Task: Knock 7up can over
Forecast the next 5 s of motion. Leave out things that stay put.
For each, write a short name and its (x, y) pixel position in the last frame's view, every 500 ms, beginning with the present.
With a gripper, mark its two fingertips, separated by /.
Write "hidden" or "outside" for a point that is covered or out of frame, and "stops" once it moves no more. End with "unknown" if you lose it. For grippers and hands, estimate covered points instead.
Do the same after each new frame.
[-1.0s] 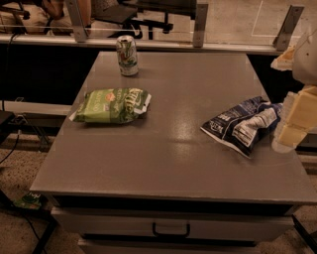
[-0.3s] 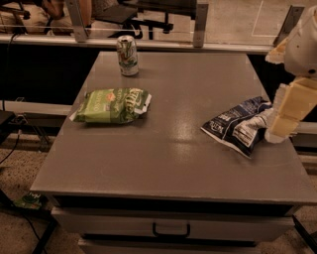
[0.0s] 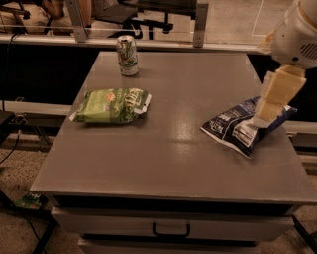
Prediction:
robot gripper with yellow fingers: (260, 124)/(259, 48) (243, 105)/(247, 37) (223, 87)/(235, 28) (198, 71)/(218, 21) (168, 61)/(192, 20) (145, 63)/(167, 25) (127, 65)/(147, 31) (116, 65)/(134, 33) (109, 63)/(126, 35) (113, 60)/(119, 45) (123, 54)/(127, 44)

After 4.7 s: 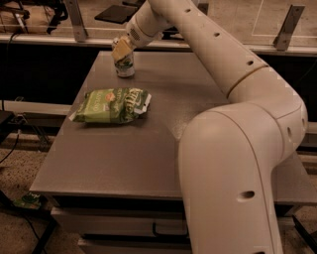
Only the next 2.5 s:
7up can: (123, 57) (136, 50) (149, 50) (162, 55) (175, 59) (174, 66)
robot gripper with yellow fingers: (114, 59)/(118, 49) (128, 51)/(131, 42) (141, 52)/(144, 43) (154, 58)/(156, 48) (167, 63)/(168, 53) (168, 71)/(168, 60)

